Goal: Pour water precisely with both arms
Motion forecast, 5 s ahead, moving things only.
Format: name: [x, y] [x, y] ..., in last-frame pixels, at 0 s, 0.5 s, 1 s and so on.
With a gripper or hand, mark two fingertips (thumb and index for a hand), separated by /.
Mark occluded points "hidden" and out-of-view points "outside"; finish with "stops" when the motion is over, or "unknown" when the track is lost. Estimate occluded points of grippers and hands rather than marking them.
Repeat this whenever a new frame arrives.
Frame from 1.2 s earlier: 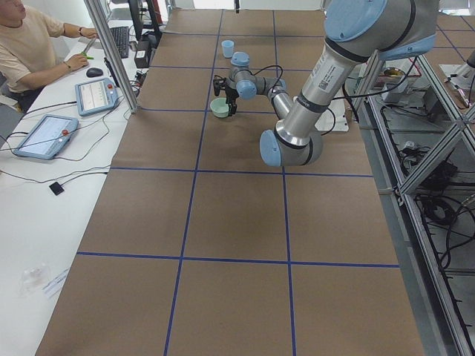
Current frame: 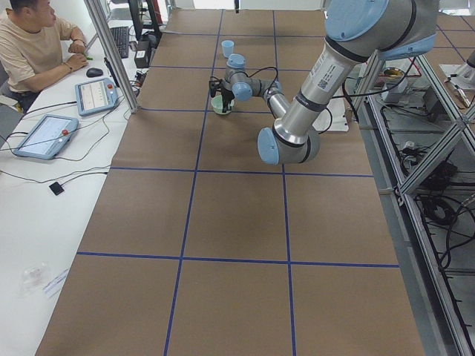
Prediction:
pale green bowl: [222, 105] [215, 112] [211, 136] [213, 168] [214, 194] [214, 194] [214, 194] hidden hidden hidden [214, 194]
robot's left gripper: [224, 113]/[224, 113] [215, 116]/[215, 115] [208, 149]/[208, 149] [210, 185]/[210, 185] [209, 205]/[209, 205] [203, 213]/[210, 197] [190, 219]/[198, 199] [177, 246]/[189, 223] [181, 266]/[192, 240] [192, 276]/[200, 249] [195, 279]/[204, 252]

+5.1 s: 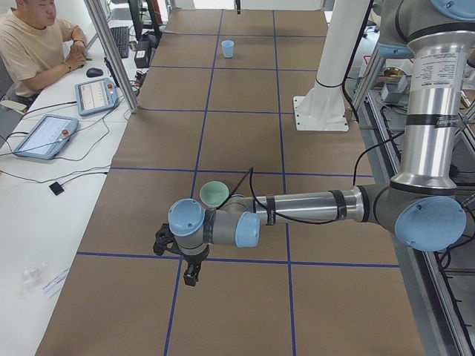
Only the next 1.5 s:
hand on the right: [76, 49]/[81, 54] [76, 50]/[81, 55] [66, 52]/[71, 58] [54, 55]/[60, 61]

